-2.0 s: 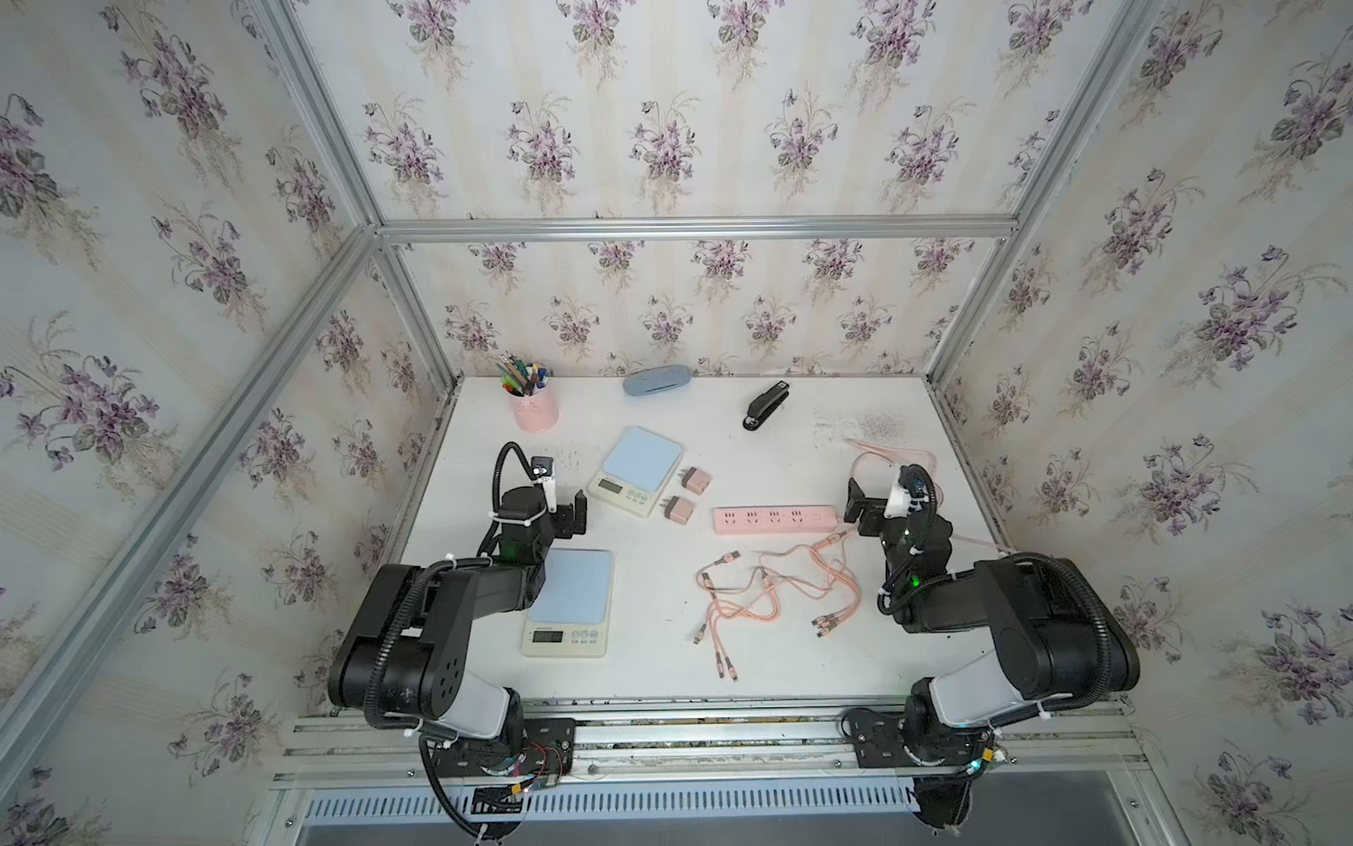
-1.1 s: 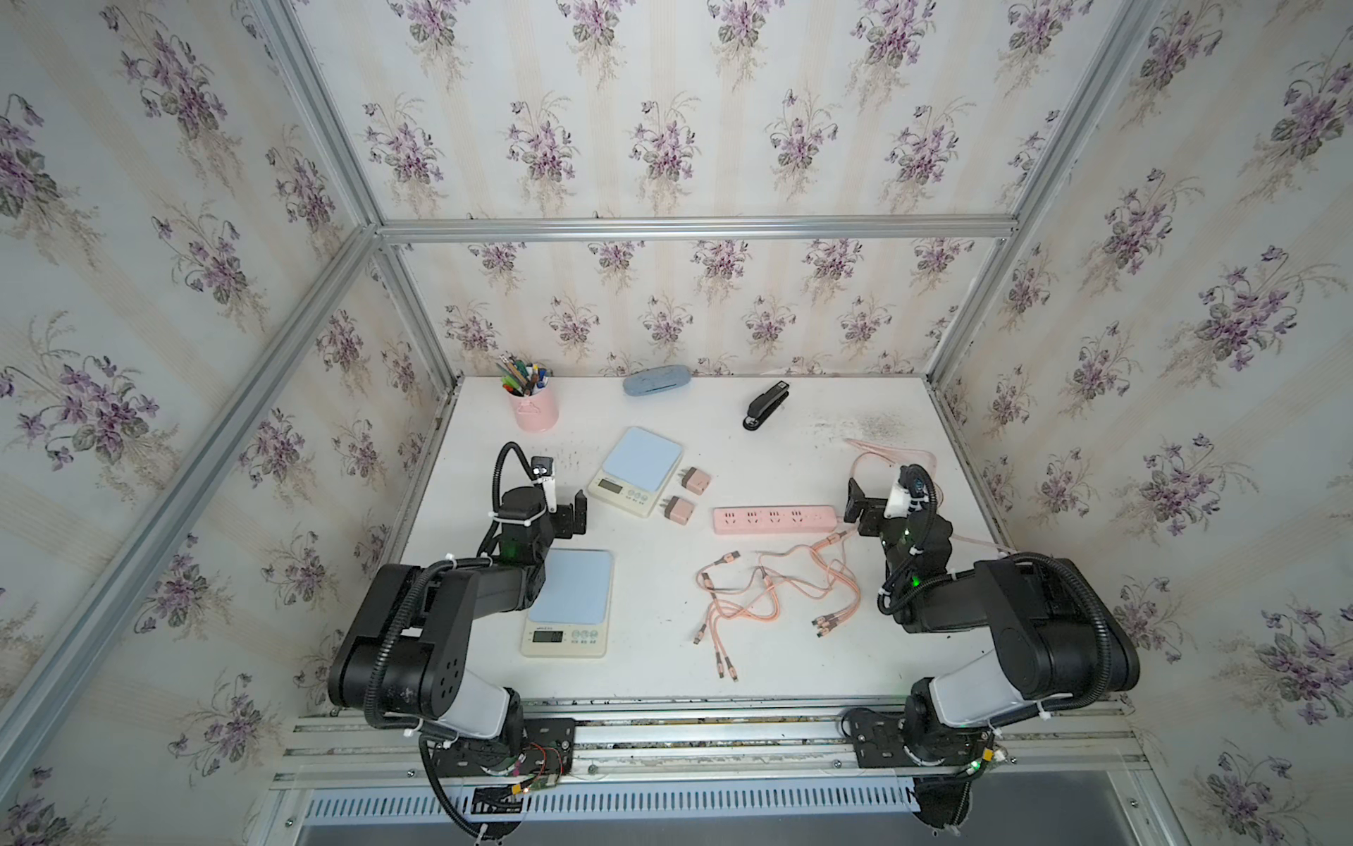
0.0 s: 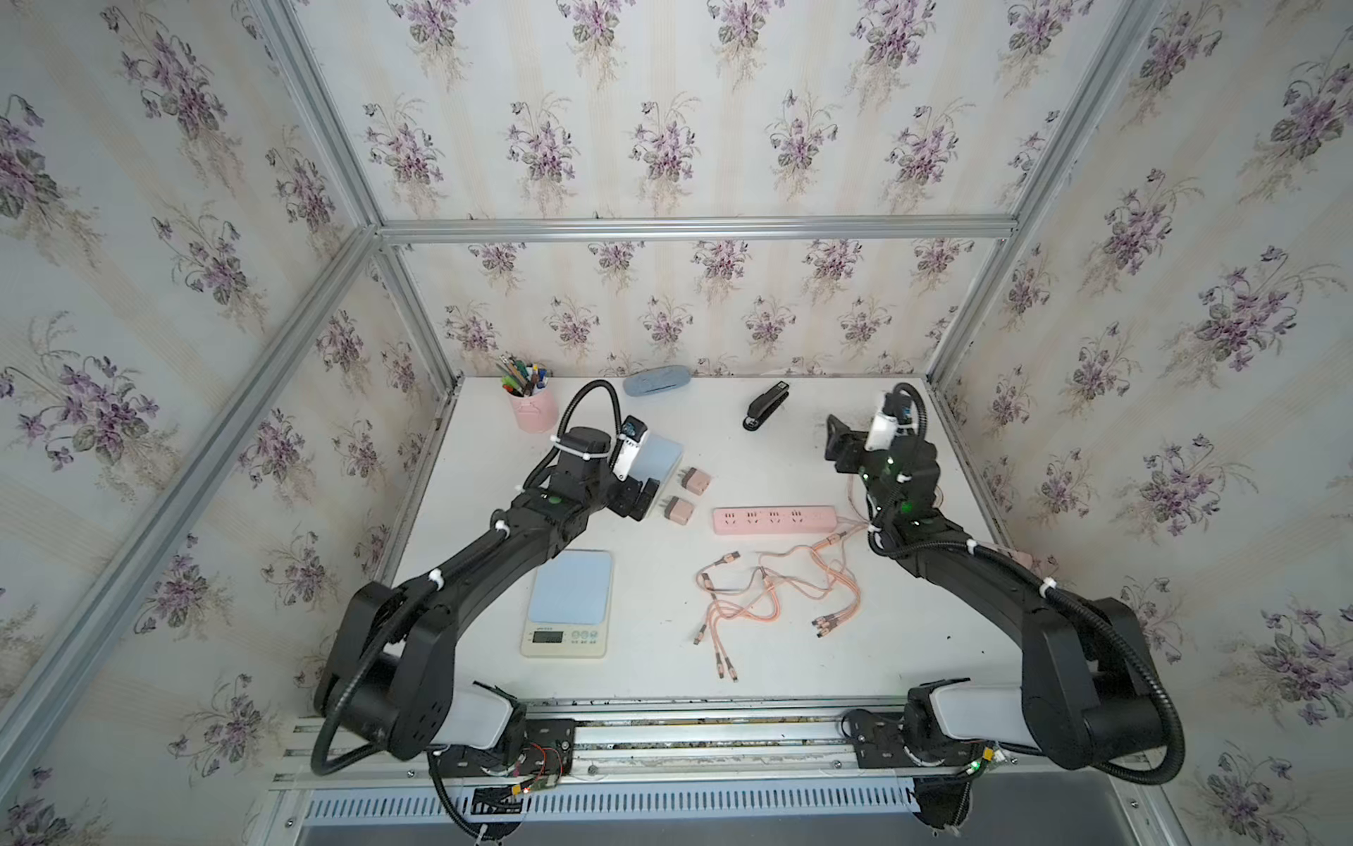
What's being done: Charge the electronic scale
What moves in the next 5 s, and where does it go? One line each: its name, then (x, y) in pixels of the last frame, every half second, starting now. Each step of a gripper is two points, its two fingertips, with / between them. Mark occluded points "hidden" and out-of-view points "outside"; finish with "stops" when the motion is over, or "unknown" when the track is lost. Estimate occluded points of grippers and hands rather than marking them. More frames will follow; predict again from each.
pink charger plug: (679, 510) (679, 510) (679, 510) hidden hidden (712, 497) stops
left gripper: (657, 482)/(643, 497) (666, 525)/(647, 520) (681, 516)/(662, 516) (683, 520)/(666, 516) (689, 514)/(674, 510) (723, 510)/(704, 495) (727, 505)/(708, 489) (727, 513)/(705, 487) (715, 505)/(700, 489) (710, 491)/(698, 478) (715, 491)/(700, 480)
right gripper: (829, 417)/(831, 431) (696, 491)/(706, 501) (736, 482)/(746, 497) (749, 489)/(762, 505) (761, 491)/(778, 508) (740, 474)/(753, 493) (717, 489)/(729, 503) (722, 473)/(731, 480) (721, 480)/(729, 493) (719, 486)/(727, 503) (723, 489)/(734, 505)

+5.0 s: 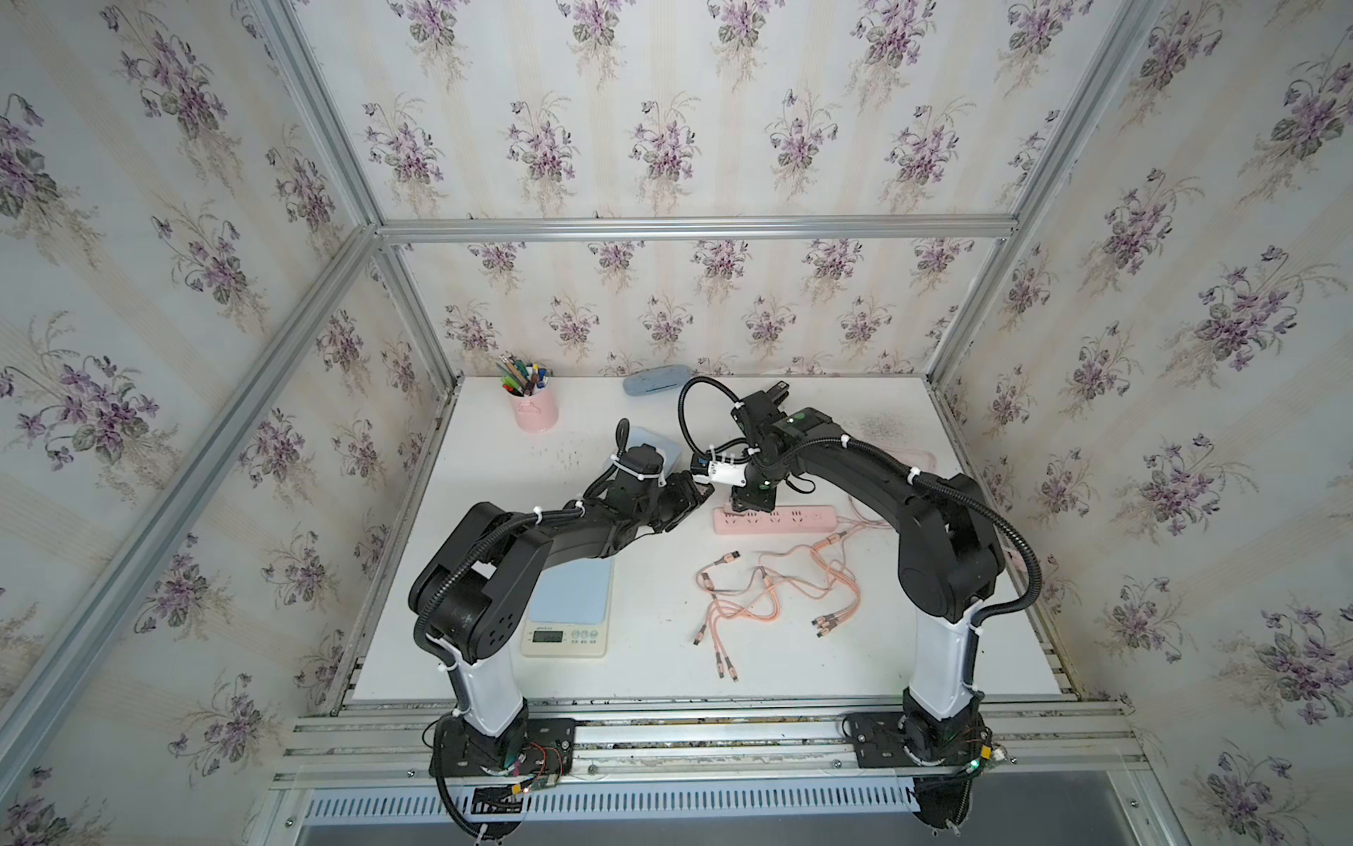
left gripper: (715, 491)/(700, 480) (715, 493)/(702, 482) (718, 500)/(703, 487) (723, 502)/(708, 487) (727, 500)/(712, 486) (730, 498)/(715, 485) (726, 512)/(713, 497) (712, 548)/(704, 530) (714, 575)/(706, 555) (716, 574)/(710, 561) (723, 531)/(721, 520)
right gripper: (723, 489)/(734, 505) (721, 491)/(731, 508) (718, 492)/(728, 509) (717, 494)/(727, 510) (716, 495)/(727, 510) (715, 495)/(726, 511) (721, 492)/(731, 507) (736, 485)/(745, 495) (747, 496)/(756, 505) stops

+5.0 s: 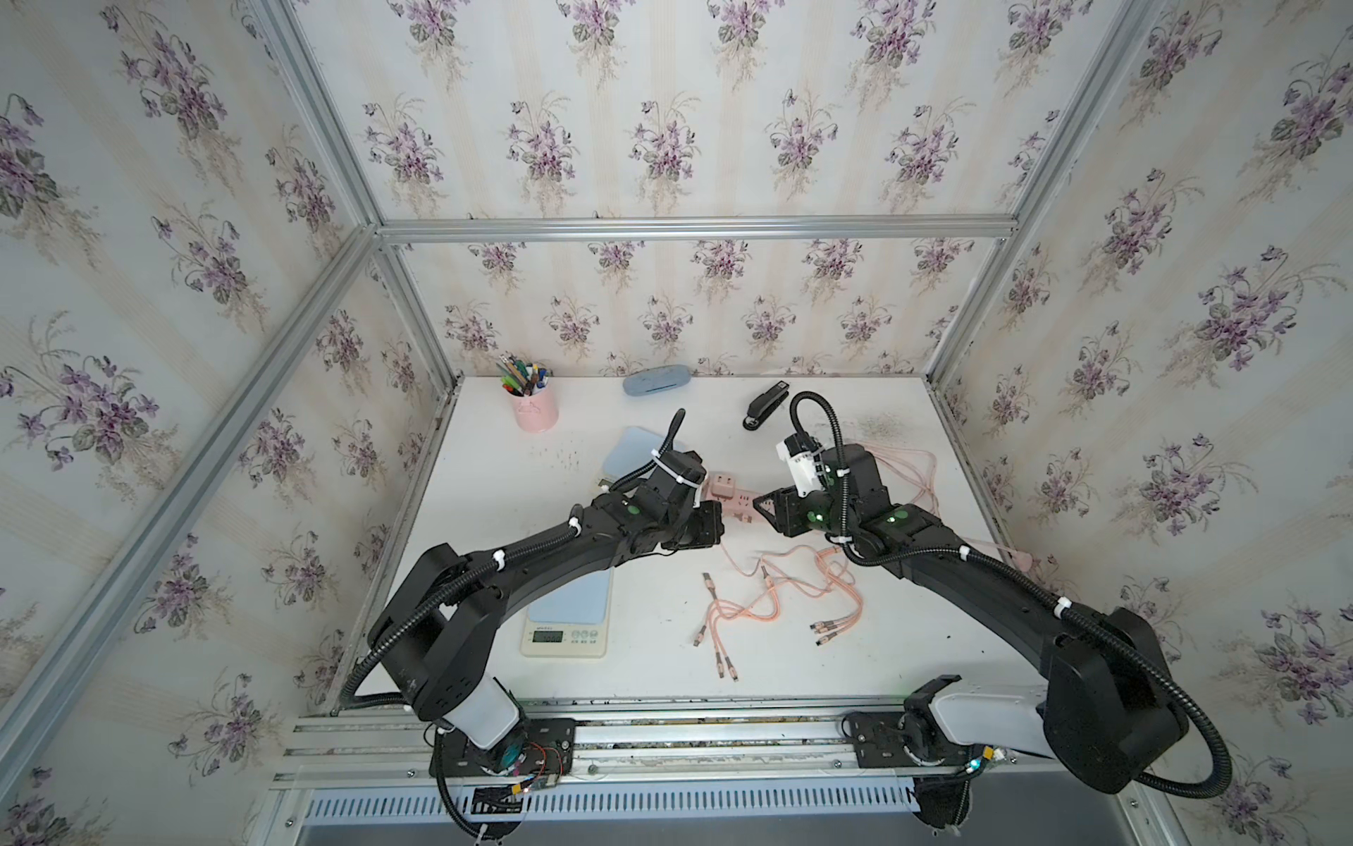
left gripper: (723, 531)/(721, 520) (693, 482)/(691, 471) (692, 480)/(689, 468) (719, 517)/(714, 499) (692, 536)/(689, 514) (712, 534)/(704, 516) (711, 560)/(702, 539) (709, 575)/(701, 550) (703, 548)/(691, 527) (709, 516)/(697, 499) (726, 516)/(716, 500)
right gripper: (753, 501)/(761, 512) (751, 505)/(759, 515) (742, 514)/(751, 525) (725, 551)/(736, 563) (720, 585)/(733, 601) (737, 537)/(746, 552) (719, 576)/(733, 596) (718, 592)/(732, 613) (737, 580)/(751, 601) (778, 516)/(788, 533) (799, 449)/(805, 457)

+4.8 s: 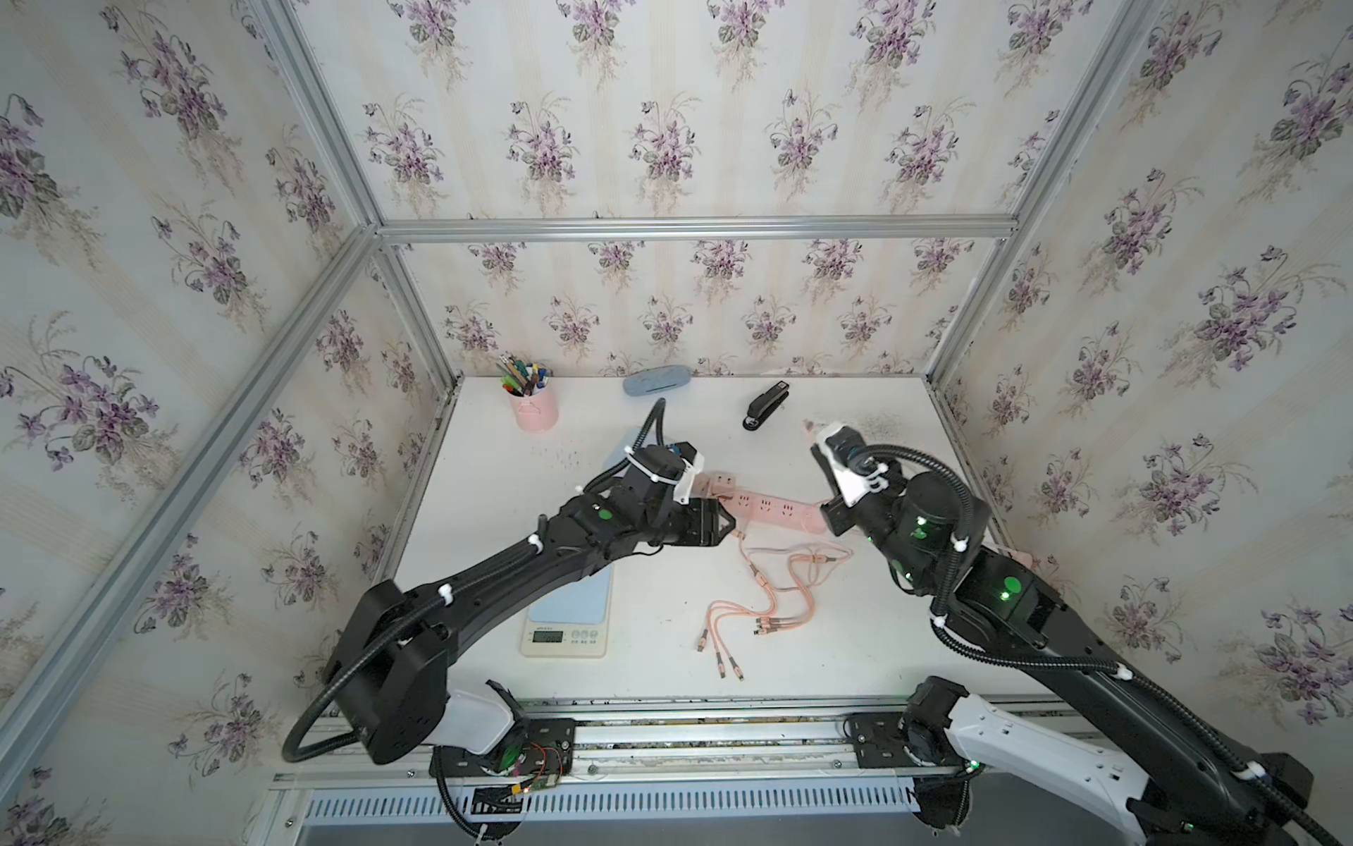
left gripper: (736, 525)/(725, 508) (712, 502)/(702, 489) (699, 476)/(688, 467) (716, 472)/(696, 464) (718, 459)/(701, 453) (713, 465)/(709, 448) (715, 477)/(712, 450) (720, 477)/(712, 451) (719, 471)/(712, 453) (718, 475)/(713, 456) (717, 482)/(714, 460)
right gripper: (812, 444)/(818, 453) (780, 456)/(785, 464) (747, 466)/(752, 475) (727, 458)/(731, 468) stops

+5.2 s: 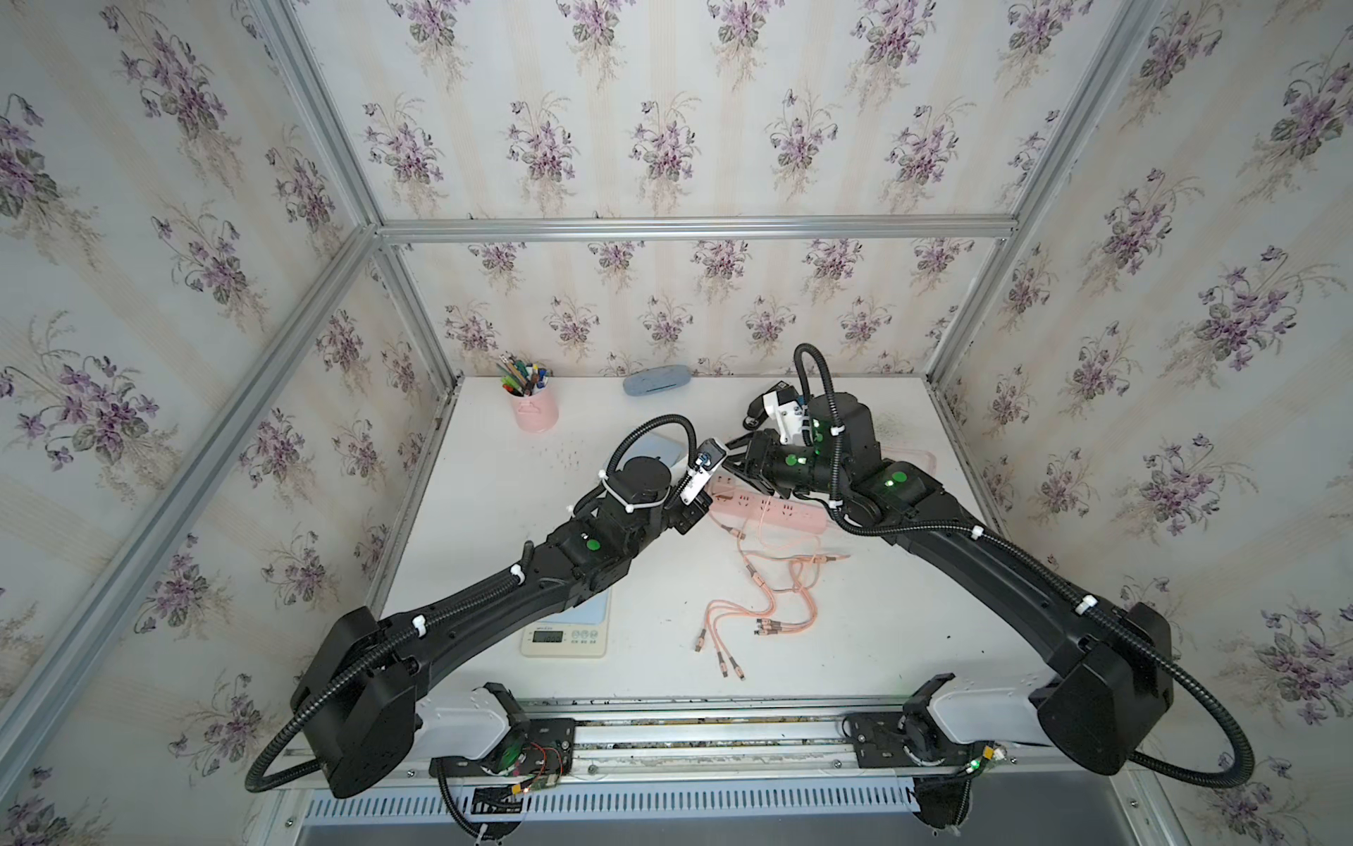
right gripper: (723, 448)/(725, 463) (728, 454)/(732, 468) (729, 453)/(734, 468) (728, 442)/(729, 456) (764, 489)/(764, 502) (786, 505)/(786, 518) (770, 494)/(770, 508) (748, 483)/(748, 497) (725, 472)/(725, 486) (725, 444)/(731, 455) (723, 444)/(729, 455)

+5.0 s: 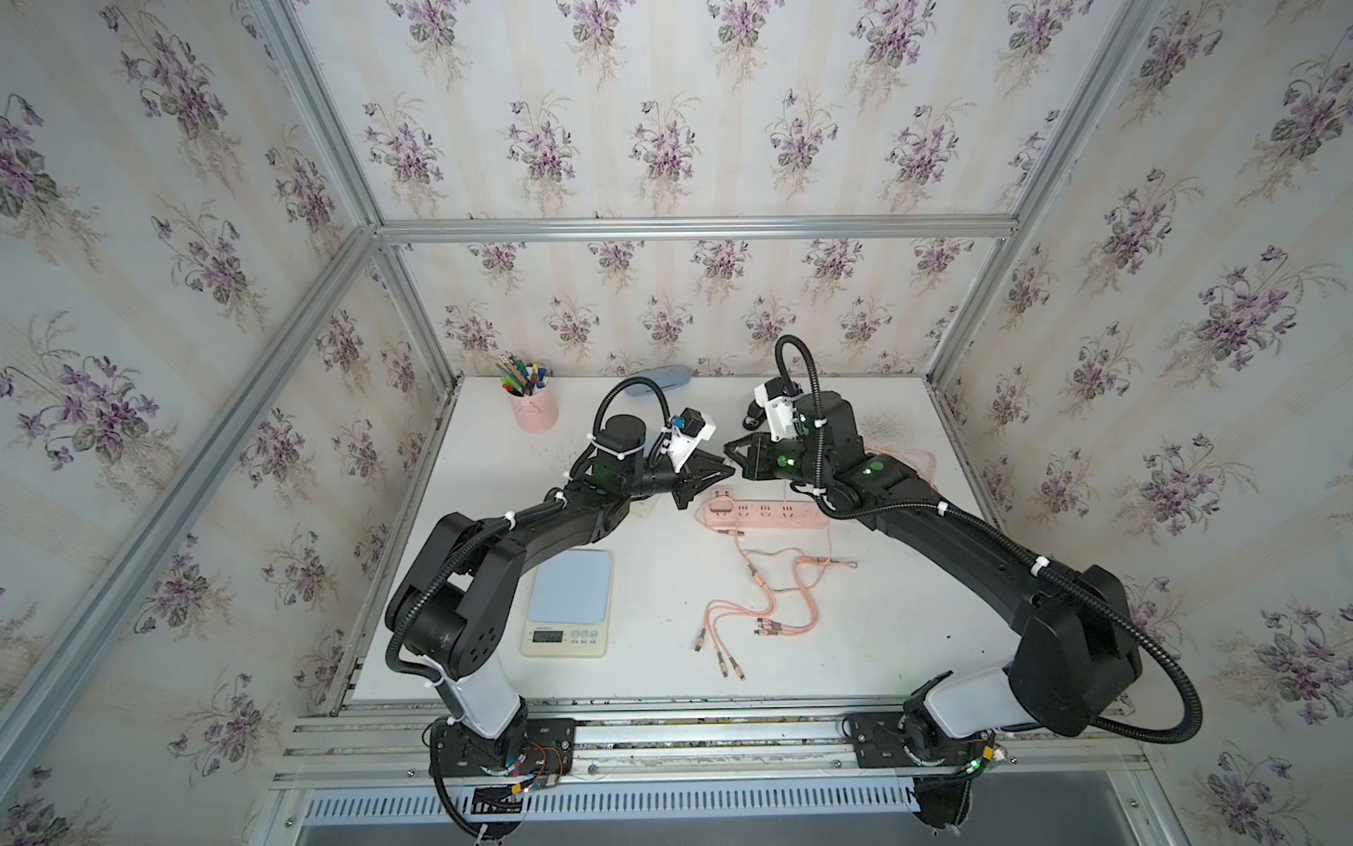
left gripper: (736, 470)/(723, 459) (734, 478)/(721, 465) (731, 482)/(717, 472) (718, 482)/(706, 469) (712, 484)/(702, 470) (717, 493)/(704, 478) (715, 495)/(704, 480) (717, 496)/(706, 482) (720, 497)/(708, 484) (720, 481)/(710, 474) (730, 478)/(721, 467)
right gripper: (723, 444)/(729, 455) (717, 459)/(723, 467) (721, 465)/(727, 474) (721, 477)/(724, 487) (723, 486)/(725, 497) (721, 486)/(723, 497) (715, 491)/(719, 501) (712, 481)/(716, 492) (709, 471)/(713, 482) (722, 451)/(725, 464) (725, 454)/(730, 465)

